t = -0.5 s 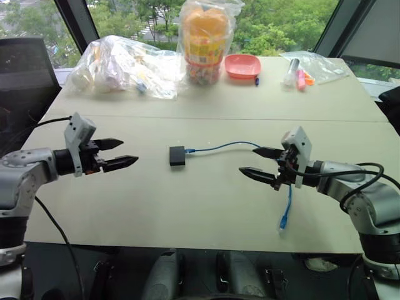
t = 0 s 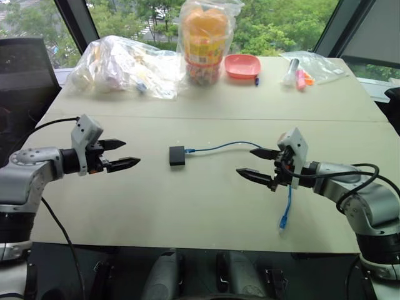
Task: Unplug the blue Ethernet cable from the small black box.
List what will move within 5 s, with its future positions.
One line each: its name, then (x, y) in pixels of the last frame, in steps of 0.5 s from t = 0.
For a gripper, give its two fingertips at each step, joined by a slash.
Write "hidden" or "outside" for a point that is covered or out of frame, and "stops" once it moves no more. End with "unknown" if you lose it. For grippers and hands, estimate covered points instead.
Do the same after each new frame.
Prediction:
small black box: (177, 156) (175, 156) (172, 156) (169, 156) (191, 108) (194, 100) (194, 107) (186, 111) (192, 109) (197, 115) (196, 114)
blue Ethernet cable: (258, 164) (255, 164) (252, 163) (249, 163) (266, 145) (269, 141) (267, 144) (263, 147) (268, 143) (272, 146) (277, 146)
left gripper: (126, 143)/(141, 159) (122, 145)/(135, 164) (118, 148)/(129, 168) (115, 149)/(124, 171) (135, 116)/(145, 130) (187, 105)/(193, 114) (194, 109)/(196, 114) (187, 113)/(189, 119) (192, 111)/(194, 117) (196, 117)/(199, 122) (195, 116)/(198, 122)
right gripper: (249, 151)/(236, 170) (227, 150)/(216, 166) (204, 148)/(197, 162) (182, 150)/(181, 156) (204, 102)/(204, 106) (212, 94)/(209, 99) (211, 101)/(209, 106) (244, 102)/(227, 119) (216, 124)/(207, 126) (213, 110)/(209, 113) (216, 109)/(214, 111)

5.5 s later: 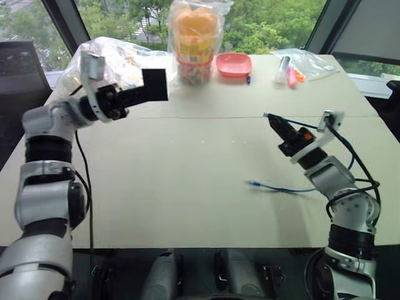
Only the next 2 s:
small black box: (155, 85) (207, 119) (211, 125) (209, 136) (202, 139)
blue Ethernet cable: (314, 159) (306, 164) (298, 170) (296, 169) (294, 169)
left gripper: (154, 88)/(157, 93) (206, 119)/(210, 126) (209, 125)/(213, 131) (201, 128)/(209, 140) (187, 122)/(201, 141)
right gripper: (270, 114)/(267, 116) (263, 135)/(260, 137) (251, 156)/(241, 158) (256, 157)/(239, 160) (265, 152)/(248, 156)

